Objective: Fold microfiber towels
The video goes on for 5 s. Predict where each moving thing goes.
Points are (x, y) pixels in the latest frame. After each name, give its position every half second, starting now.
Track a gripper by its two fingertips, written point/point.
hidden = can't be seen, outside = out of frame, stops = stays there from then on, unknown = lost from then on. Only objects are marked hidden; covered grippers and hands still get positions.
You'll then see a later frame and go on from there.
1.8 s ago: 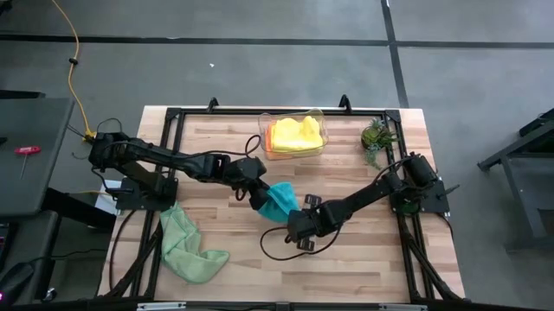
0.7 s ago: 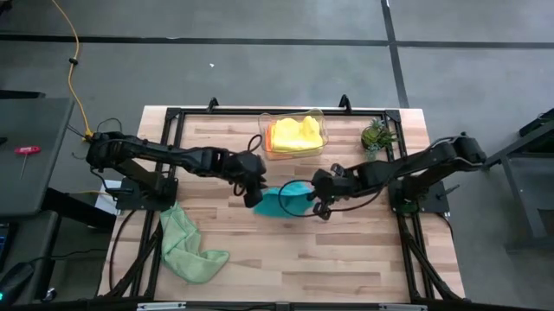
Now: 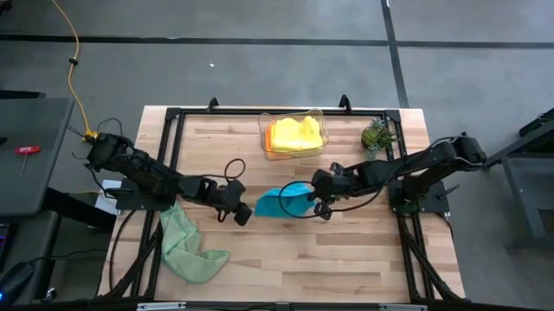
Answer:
blue microfiber towel: (285, 200) (285, 200) (285, 200) (284, 196) (281, 175) (278, 157) (283, 179) (284, 205) (286, 201) stops
robot's left gripper: (245, 207)/(251, 212) (257, 211)/(263, 215) (254, 216)/(256, 219) (255, 216)/(255, 216) (237, 175)/(237, 175) (225, 143)/(225, 143) (231, 192)/(231, 192) (234, 237)/(234, 237) (249, 201)/(249, 201) (254, 187)/(254, 187) (256, 183)/(256, 183)
robot's right gripper: (315, 193)/(315, 193) (315, 192)/(315, 192) (316, 192)/(316, 192) (317, 191)/(317, 191) (329, 170)/(329, 170) (333, 151)/(333, 151) (327, 203)/(327, 203) (328, 232)/(328, 232) (327, 199)/(327, 199) (325, 195)/(325, 195) (325, 190)/(325, 190)

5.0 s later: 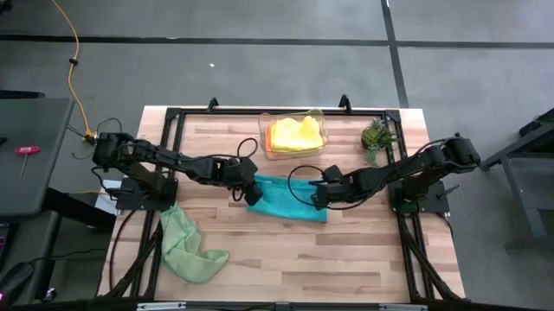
blue microfiber towel: (287, 199) (289, 192) (289, 191) (289, 191) (289, 191) (289, 191) (289, 191) (289, 191) (289, 191) (298, 192) (340, 191)
robot's left gripper: (256, 183)/(256, 183) (254, 177)/(254, 177) (254, 174)/(254, 174) (253, 171)/(255, 172) (249, 164)/(253, 169) (255, 179)/(256, 184) (238, 166)/(237, 172) stops
robot's right gripper: (325, 190)/(325, 190) (328, 186)/(328, 186) (332, 183)/(332, 183) (331, 184)/(332, 183) (333, 184)/(342, 181) (335, 204)/(343, 200) (329, 198)/(336, 197) (321, 199)/(330, 198) (317, 201)/(326, 200) (332, 201)/(334, 200) (370, 197)/(370, 197)

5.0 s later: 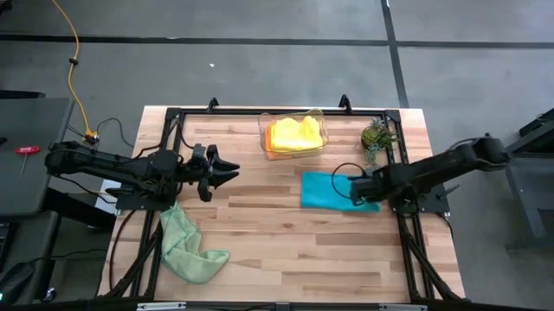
blue microfiber towel: (340, 191) (330, 190) (317, 189) (304, 188) (298, 188) (298, 188) (298, 188) (298, 188) (298, 188) (298, 188) (303, 191)
robot's right gripper: (370, 197)/(370, 197) (349, 189)/(349, 189) (323, 190)/(323, 190) (311, 190)/(311, 190) (286, 177)/(291, 180) (297, 173)/(306, 171) (318, 184)/(328, 184) (313, 189)/(323, 189) (310, 191)/(320, 192) (309, 195)/(316, 195) (318, 195)/(319, 195)

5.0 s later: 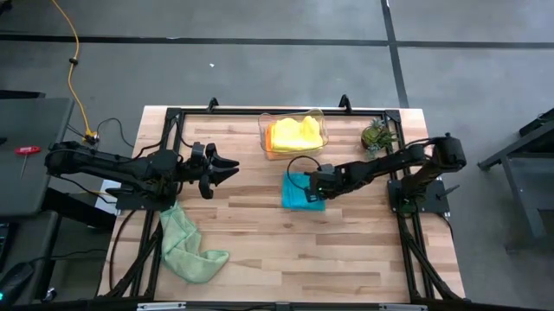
blue microfiber towel: (303, 191) (321, 180) (300, 144) (287, 133) (284, 129) (292, 133) stops
robot's right gripper: (318, 195)/(319, 195) (327, 179)/(328, 179) (310, 144)/(310, 144) (282, 111)/(282, 111) (299, 134)/(299, 134) (301, 120)/(301, 120) (310, 134)/(310, 134) (315, 134)/(322, 132) (302, 127)/(305, 126) (301, 132)/(302, 132) (303, 120)/(303, 120)

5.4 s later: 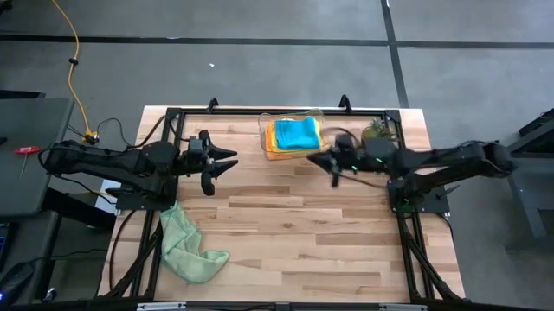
green microfiber towel: (188, 248) (188, 248) (188, 248) (188, 248) (188, 248) (188, 249) (189, 247) (194, 244) (232, 209) (266, 188) (266, 208)
robot's left gripper: (238, 154)/(238, 161) (240, 156)/(241, 163) (237, 181)/(237, 191) (189, 227)/(188, 238) (187, 228)/(186, 240) (183, 229)/(181, 240) (178, 229)/(177, 231) (187, 230)/(187, 230) (232, 194)/(232, 194) (253, 182)/(253, 182) (252, 221)/(252, 221)
robot's right gripper: (306, 155)/(306, 155) (317, 160)/(317, 160) (317, 162)/(317, 161) (316, 163)/(316, 163) (316, 162)/(316, 162) (316, 162)/(316, 162) (316, 163)/(316, 163) (316, 164)/(316, 164) (316, 164)/(316, 164) (316, 163)/(316, 163) (311, 180)/(312, 177)

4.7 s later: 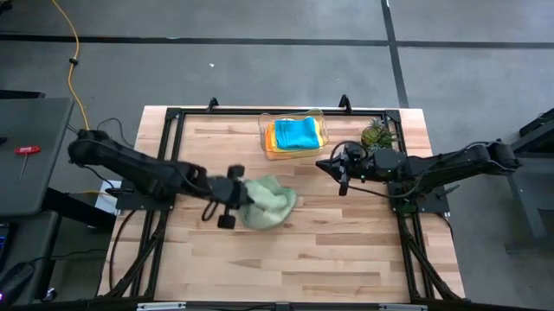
green microfiber towel: (266, 202) (266, 210) (266, 211) (266, 211) (267, 211) (270, 201) (274, 192) stops
robot's left gripper: (253, 201)/(253, 201) (253, 229)/(253, 229) (257, 231)/(257, 231) (258, 229)/(258, 229) (258, 229)/(258, 229) (255, 198)/(255, 198) (249, 192)/(249, 193) (247, 192)/(247, 195) (241, 183)/(243, 191) (238, 189)/(240, 197) (245, 191)/(247, 200)
robot's right gripper: (316, 163)/(316, 163) (304, 195)/(305, 189) (282, 202)/(283, 195) (278, 206)/(279, 199) (280, 203)/(280, 202) (302, 175)/(302, 175) (309, 185)/(309, 185) (306, 191)/(306, 191) stops

